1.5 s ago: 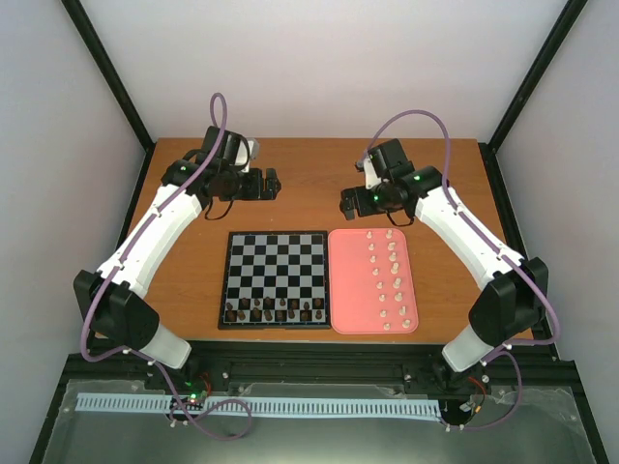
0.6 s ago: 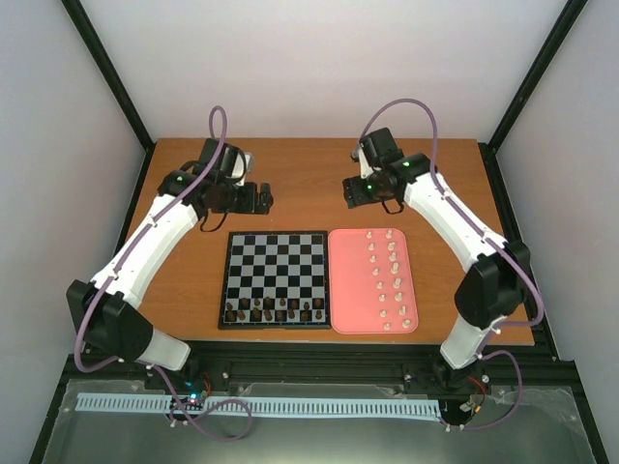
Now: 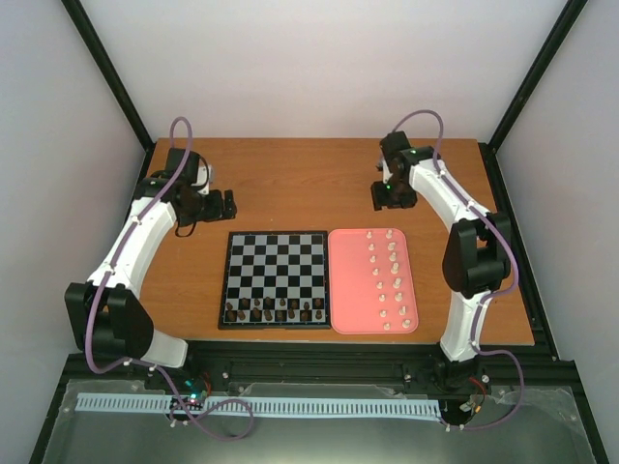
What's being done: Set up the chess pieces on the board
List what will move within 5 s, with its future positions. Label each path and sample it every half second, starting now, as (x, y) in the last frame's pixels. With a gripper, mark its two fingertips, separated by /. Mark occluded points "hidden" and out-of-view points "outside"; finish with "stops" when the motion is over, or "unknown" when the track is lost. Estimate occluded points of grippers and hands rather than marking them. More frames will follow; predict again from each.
robot's left gripper: (202, 216)/(236, 210) (207, 219)/(240, 213) (207, 219)/(240, 214) (207, 219)/(240, 214) (207, 221)/(240, 216) (207, 223)/(241, 217) (208, 221)/(241, 215) (196, 207)/(231, 201) (192, 154)/(224, 136) (210, 146)/(231, 119) (215, 150)/(236, 124)
robot's right gripper: (375, 209)/(395, 207) (383, 232)/(399, 231) (383, 234)/(397, 233) (384, 235)/(396, 234) (383, 235)/(396, 234) (383, 236)/(399, 235) (382, 217)/(400, 216) (386, 199)/(407, 199) (389, 206)/(409, 207) stops

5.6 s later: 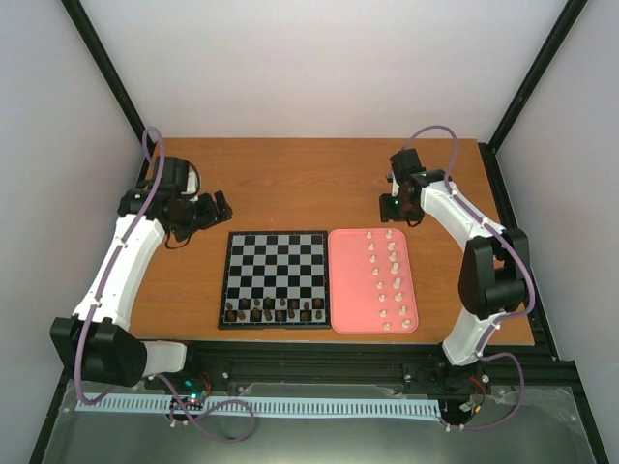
white rook: (389, 234) (389, 234) hidden hidden hidden hidden hidden (318, 238) stops
robot's left gripper: (198, 227)/(231, 212) (202, 229)/(235, 214) (202, 230)/(234, 215) (202, 232)/(234, 217) (202, 232)/(235, 217) (195, 239)/(229, 225) (194, 242)/(229, 229) stops
robot's right gripper: (383, 217)/(401, 216) (382, 230)/(396, 229) (383, 238)/(396, 237) (384, 236)/(394, 235) (388, 235)/(390, 235) (359, 205)/(361, 205) (322, 226)/(324, 225) (318, 238)/(320, 237) (315, 236)/(317, 235) (314, 238)/(318, 237) (308, 241)/(322, 235)

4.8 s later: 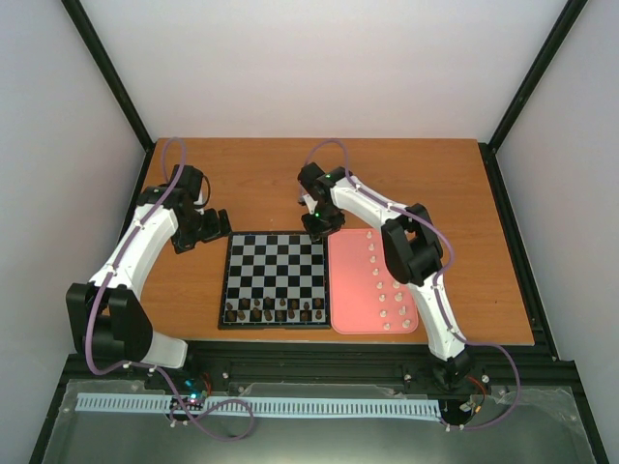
white pawn: (368, 235) (368, 235) (368, 235) (368, 235) (368, 235) hidden hidden hidden hidden hidden (316, 247)
robot's right gripper: (311, 241)/(322, 237) (312, 219)/(329, 213) (359, 229)/(372, 226) (365, 237)/(375, 234) (367, 238)/(371, 237) (366, 233)/(368, 232) (326, 235)/(328, 234) (319, 243)/(321, 242) (318, 250)/(319, 249) stops

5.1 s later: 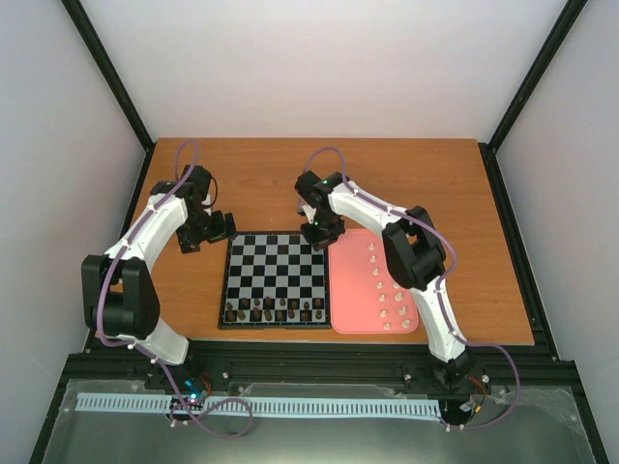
robot's right gripper: (315, 250)/(319, 249) (314, 250)/(324, 245) (351, 234)/(369, 230) (380, 245)/(399, 243) (384, 242)/(402, 239) (389, 246)/(405, 244) (394, 247)/(403, 246) (397, 247)/(399, 247) (365, 211)/(367, 211) (301, 217)/(302, 216) (297, 231)/(299, 230)

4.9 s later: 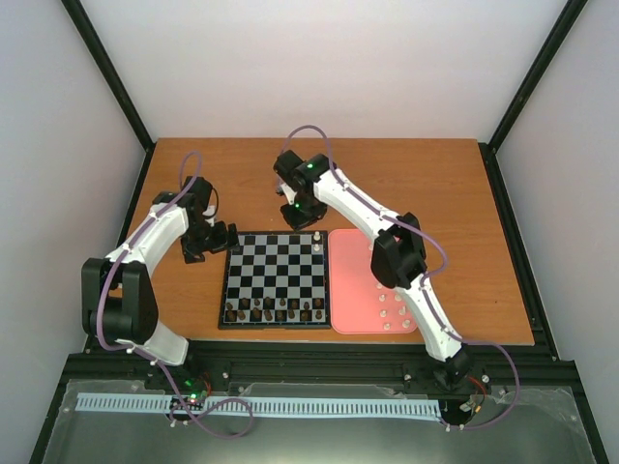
white bishop: hidden hidden hidden hidden hidden hidden (393, 256) (393, 256) (393, 256) (393, 256) (378, 235)
robot's right gripper: (297, 229)/(298, 229) (300, 237)/(302, 236) (305, 238)/(307, 237) (305, 239)/(309, 238) (302, 241)/(309, 238) (299, 232)/(311, 227) (353, 203)/(373, 200) (383, 253)/(402, 251) (388, 256)/(401, 255) (392, 256)/(394, 256) (382, 220)/(384, 220)

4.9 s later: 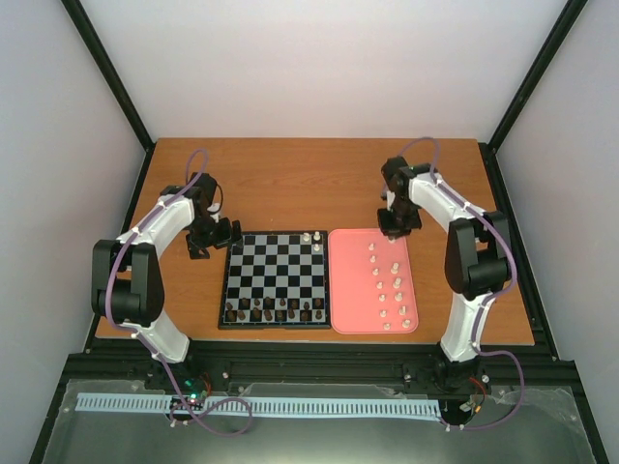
white bishop: (393, 238) (336, 227) (296, 224) (293, 233) stops
robot's left gripper: (210, 256)/(242, 245) (209, 254)/(241, 243) (207, 259)/(239, 248) (206, 259)/(239, 249) (206, 260)/(239, 249) (206, 260)/(239, 249) (207, 260)/(239, 249) (207, 260)/(239, 249) (207, 259)/(239, 248) (207, 249)/(239, 238) (203, 244)/(236, 234)
robot's right gripper: (390, 238)/(392, 238) (325, 210)/(327, 209) (292, 224)/(294, 223) (291, 232)/(292, 231) (291, 235)/(293, 234) (291, 236)/(294, 235) (291, 237)/(296, 234) (284, 234)/(296, 228) (307, 197)/(327, 189) (383, 228)/(407, 225) (392, 279)/(412, 281)

